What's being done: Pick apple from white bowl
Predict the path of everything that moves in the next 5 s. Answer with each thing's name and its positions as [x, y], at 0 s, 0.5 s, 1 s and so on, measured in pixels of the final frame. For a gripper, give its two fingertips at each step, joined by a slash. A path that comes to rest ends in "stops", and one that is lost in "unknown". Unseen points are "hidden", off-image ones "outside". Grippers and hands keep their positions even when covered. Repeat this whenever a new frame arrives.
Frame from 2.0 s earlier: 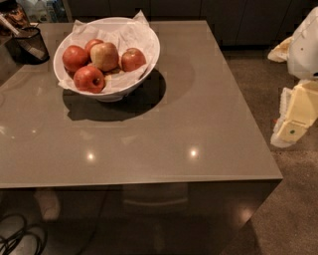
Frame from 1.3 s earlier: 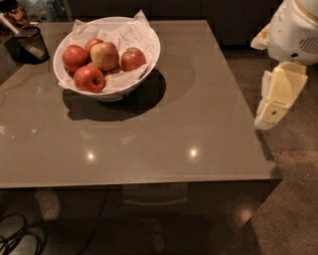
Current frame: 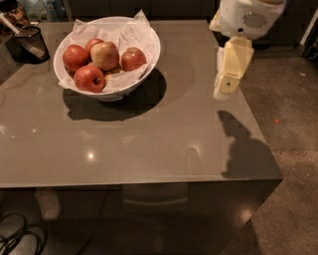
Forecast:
cream robot gripper: [219, 98]/[211, 27] [200, 83]/[191, 19] [191, 76]/[183, 13] [178, 66]/[172, 7] [165, 57]/[161, 1] [159, 56]/[154, 2] [149, 52]/[141, 5] [144, 52]/[137, 11] [139, 52]/[134, 16] [135, 53]/[132, 20] [133, 55]/[131, 23]

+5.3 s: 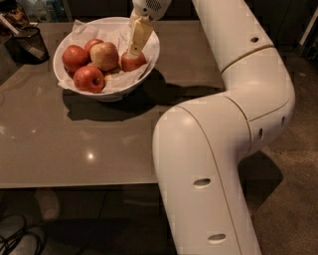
cream robot gripper: [132, 56]/[130, 25] [131, 59]/[130, 28] [131, 61]/[131, 31] [131, 63]/[130, 34] [131, 66]/[131, 37] [131, 68]/[131, 40] [130, 71]/[131, 42] [130, 72]/[131, 44] [129, 72]/[130, 45] [129, 72]/[131, 47] [128, 67]/[130, 45]

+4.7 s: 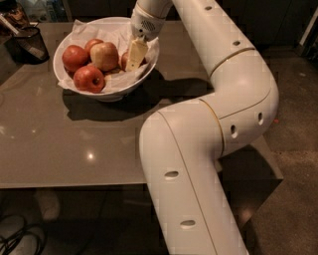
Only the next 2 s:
red apple: [133, 60] [132, 56] [132, 51] [131, 45] [129, 40]
cream robot gripper: [129, 72]/[131, 48] [128, 65]/[129, 43] [129, 60]/[130, 37] [128, 55]/[128, 30] [127, 51]/[125, 24]

